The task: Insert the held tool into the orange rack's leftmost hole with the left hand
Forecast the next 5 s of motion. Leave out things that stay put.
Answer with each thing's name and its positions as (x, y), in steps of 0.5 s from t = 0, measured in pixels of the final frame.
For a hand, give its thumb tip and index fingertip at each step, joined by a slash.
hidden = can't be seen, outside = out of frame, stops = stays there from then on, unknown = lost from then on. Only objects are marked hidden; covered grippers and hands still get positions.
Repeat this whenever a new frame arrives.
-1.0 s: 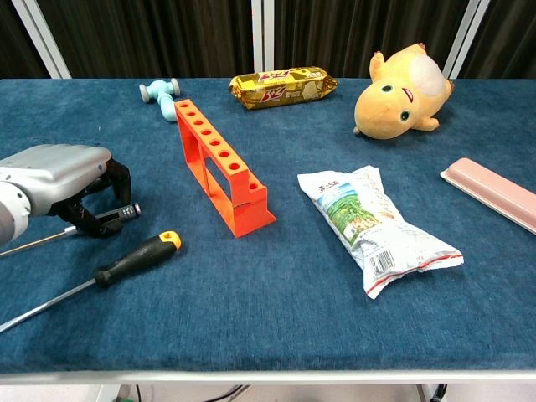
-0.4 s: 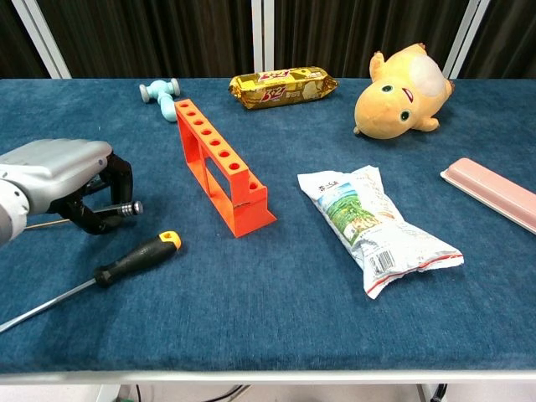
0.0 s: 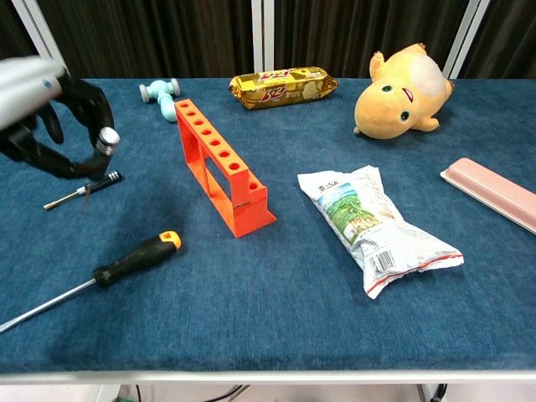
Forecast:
black screwdriver with long brass shaft: (99, 162) (94, 59) (171, 40) (177, 51) (182, 67) (189, 96) (194, 111) (198, 114) (202, 116) (200, 121) (204, 121)
left robot hand: (98, 169)/(106, 137) (67, 29)/(60, 2) (144, 0)/(155, 0) (157, 8)/(163, 0) (168, 34)/(168, 15) (178, 72)/(175, 49) (185, 92)/(180, 68) (193, 100)/(187, 71) (197, 100)/(189, 72) (198, 106)/(190, 76) (201, 108)/(201, 62)

